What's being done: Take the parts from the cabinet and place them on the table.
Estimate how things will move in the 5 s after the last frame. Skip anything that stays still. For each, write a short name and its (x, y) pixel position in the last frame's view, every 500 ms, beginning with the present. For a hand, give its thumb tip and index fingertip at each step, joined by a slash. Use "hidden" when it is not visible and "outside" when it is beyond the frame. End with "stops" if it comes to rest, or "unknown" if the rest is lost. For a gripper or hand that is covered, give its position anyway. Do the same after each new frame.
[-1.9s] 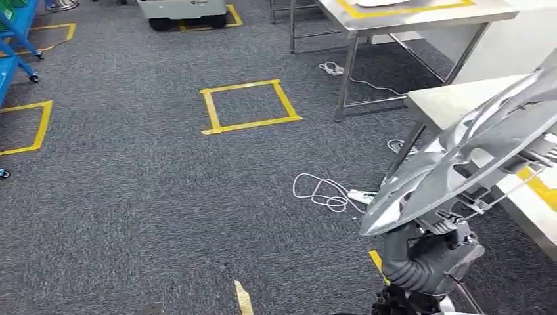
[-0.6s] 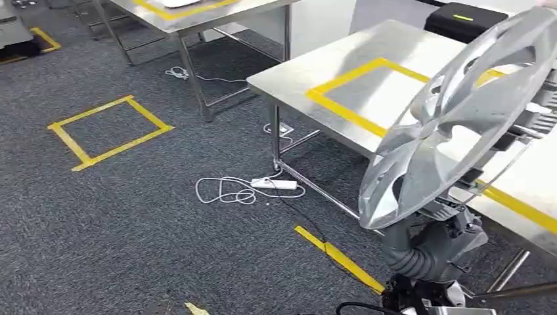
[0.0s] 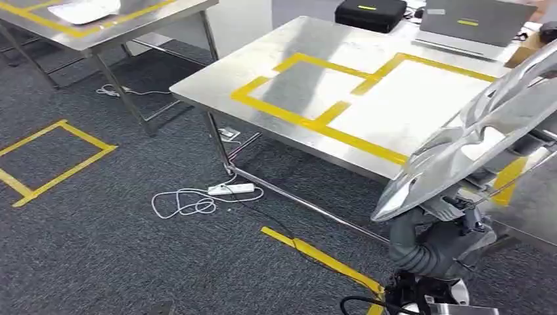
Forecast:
silver plastic hubcap: (480, 131) (477, 119) (492, 135) (489, 124) (488, 126) (487, 128) (486, 131) (484, 122) (491, 120) (480, 111) (471, 107)
right five-fingered robot hand: (406, 211)/(431, 197) (403, 213)/(428, 196) (412, 208)/(436, 193) (415, 204)/(440, 189) (412, 207)/(436, 192) (409, 210)/(433, 195) (406, 213)/(430, 198) (411, 206)/(435, 190) (419, 198)/(443, 182) (411, 201)/(435, 185) (401, 201)/(425, 184)

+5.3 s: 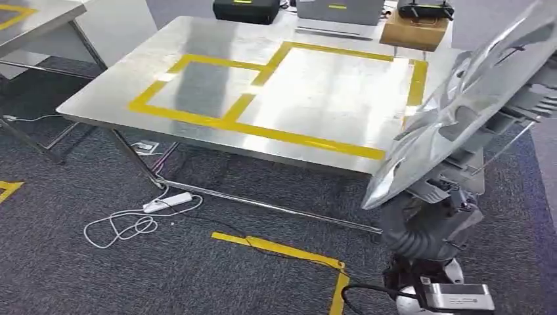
silver plastic hubcap: (466, 107) (451, 107) (468, 112) (472, 113) (465, 107) (458, 102) (467, 109) (484, 114) (492, 123) (461, 100) (462, 100)
right five-fingered robot hand: (393, 198)/(418, 181) (381, 203)/(407, 184) (392, 209)/(417, 190) (405, 211)/(429, 192) (396, 205)/(421, 187) (387, 199)/(413, 182) (389, 205)/(415, 187) (417, 213)/(440, 193) (420, 205)/(443, 186) (393, 202)/(418, 181) (386, 187)/(410, 167)

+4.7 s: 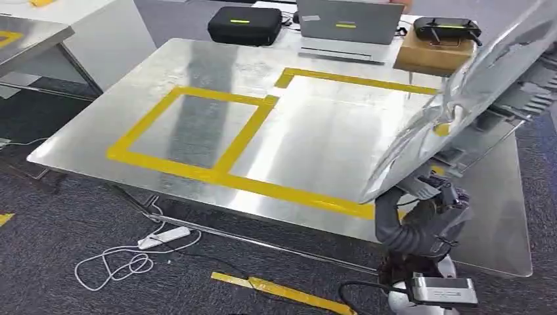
silver plastic hubcap: (466, 102) (456, 95) (445, 84) (433, 73) (412, 76) (381, 96) (305, 125) (275, 139) (302, 148) (365, 146) (388, 143)
right five-fingered robot hand: (386, 193)/(412, 173) (390, 173)/(413, 153) (400, 143)/(418, 124) (409, 113)/(424, 95) (403, 104)/(416, 86) (369, 122)/(379, 103) (291, 149)/(294, 133) (258, 167)/(258, 154) (278, 176)/(280, 163) (334, 171)/(342, 156) (354, 169)/(364, 154)

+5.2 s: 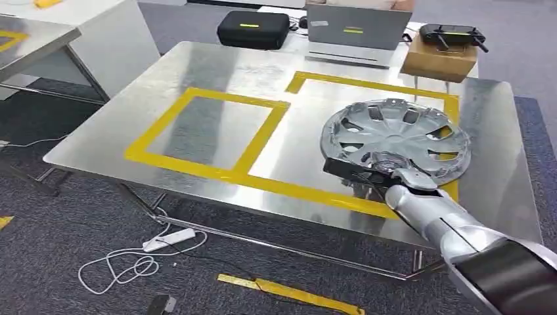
silver plastic hubcap: (395, 143) (401, 144) (382, 144) (390, 145) (393, 146) (387, 146) (380, 144) (380, 135) (380, 125) (380, 116) (366, 99)
right five-fingered robot hand: (361, 169)/(371, 153) (355, 161)/(363, 136) (396, 111)/(412, 75) (447, 122)/(475, 66) (509, 219)/(542, 123) (529, 302)/(546, 179) (526, 301)/(532, 177) (522, 305)/(533, 186) (518, 308)/(534, 195) (513, 312)/(535, 204) (538, 306)/(541, 197)

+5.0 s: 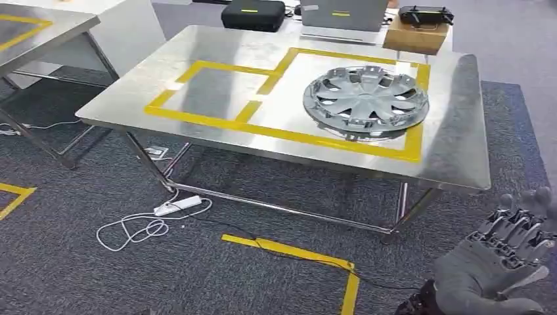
silver plastic hubcap: (366, 99) (371, 95) (371, 88) (362, 78) (359, 73) (368, 72) (362, 69) (360, 67) (360, 66) (366, 68) (387, 69)
right five-fingered robot hand: (538, 306)/(541, 197) (539, 308)/(543, 197) (541, 308)/(545, 197) (544, 303)/(547, 201) (551, 293)/(551, 212) (555, 282)/(552, 238) (541, 286)/(555, 283) outside outside outside outside

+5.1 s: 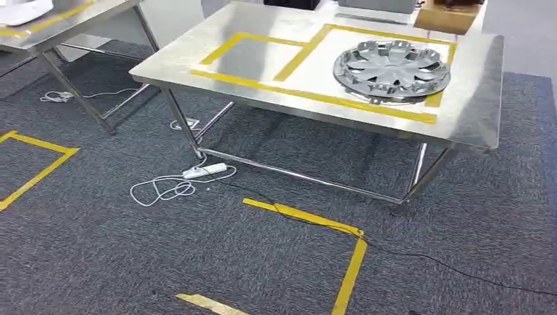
silver plastic hubcap: (392, 70) (445, 89) (498, 108) (552, 127) hidden hidden hidden hidden hidden hidden hidden

